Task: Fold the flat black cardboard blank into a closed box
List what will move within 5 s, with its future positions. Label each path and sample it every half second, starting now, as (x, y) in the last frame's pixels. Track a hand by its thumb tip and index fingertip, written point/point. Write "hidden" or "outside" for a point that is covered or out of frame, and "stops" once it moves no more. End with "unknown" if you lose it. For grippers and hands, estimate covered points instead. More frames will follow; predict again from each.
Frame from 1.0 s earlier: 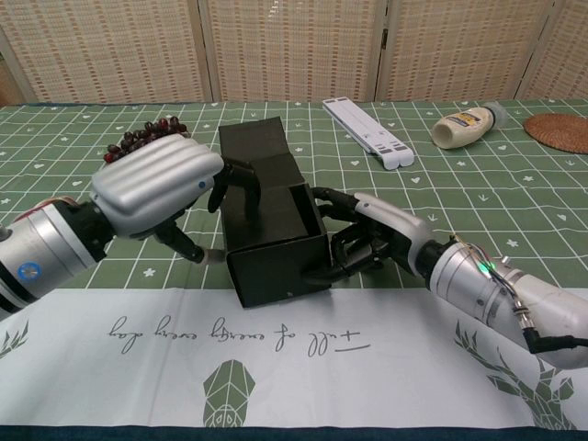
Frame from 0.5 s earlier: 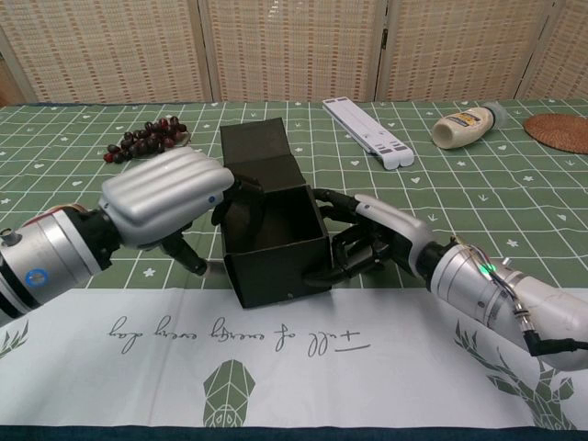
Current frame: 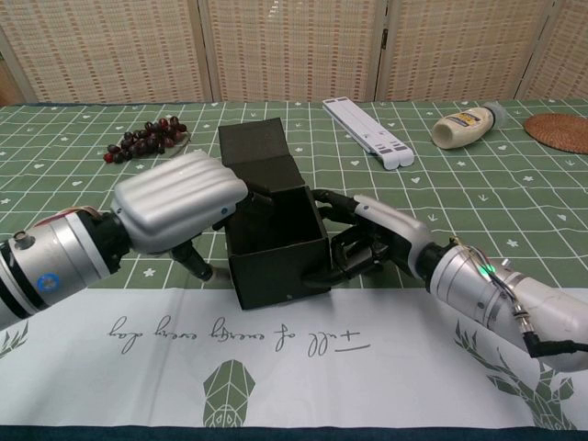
black cardboard box: (272, 223) (270, 224) (269, 222) (268, 222) (265, 209) (252, 190) (221, 204) stops
left robot hand: (235, 275)/(260, 237) (231, 272)/(252, 243) (235, 275)/(260, 246) (235, 274)/(262, 243) (224, 257)/(261, 213) (185, 212)/(237, 147) (146, 182)/(192, 109) (140, 188)/(171, 107) (144, 232)/(169, 126) (165, 260)/(177, 178) (194, 262)/(195, 185)
right robot hand: (303, 279)/(305, 196) (302, 280)/(304, 196) (302, 281)/(302, 195) (301, 280)/(301, 194) (295, 262)/(296, 181) (279, 238)/(284, 164) (251, 248)/(250, 175) (281, 269)/(279, 178) (337, 148)/(327, 45) (360, 110)/(353, 6) (372, 128)/(364, 27)

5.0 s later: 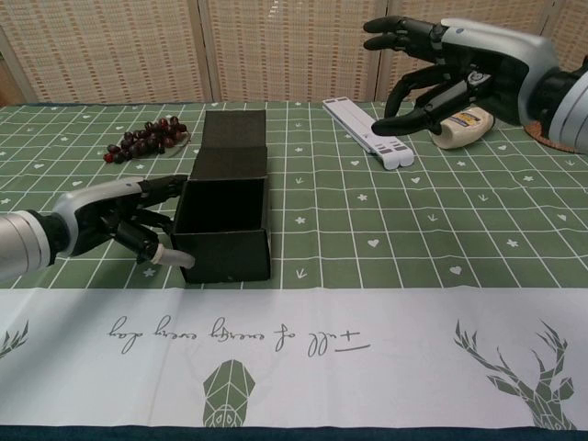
black cardboard box: (225, 204) (238, 201) (237, 195) (257, 189) (279, 204) (264, 222) (243, 219) (234, 219) (233, 219) (231, 210) (239, 207)
left robot hand: (194, 262)/(195, 185) (220, 256)/(210, 184) (208, 252)/(205, 176) (211, 263)/(220, 172) (232, 276)/(241, 182) (230, 262)/(231, 183) (209, 240)/(202, 176) (174, 246)/(180, 168) (128, 243)/(155, 154) (118, 231)/(147, 142) (91, 219)/(114, 118)
right robot hand: (372, 128)/(364, 27) (381, 147)/(374, 52) (363, 174)/(362, 92) (312, 170)/(315, 98) (263, 144)/(263, 78) (237, 157)/(225, 77) (238, 203)/(202, 102) (248, 216)/(198, 125) (259, 225)/(211, 169) (264, 221)/(221, 182) (317, 172)/(280, 121)

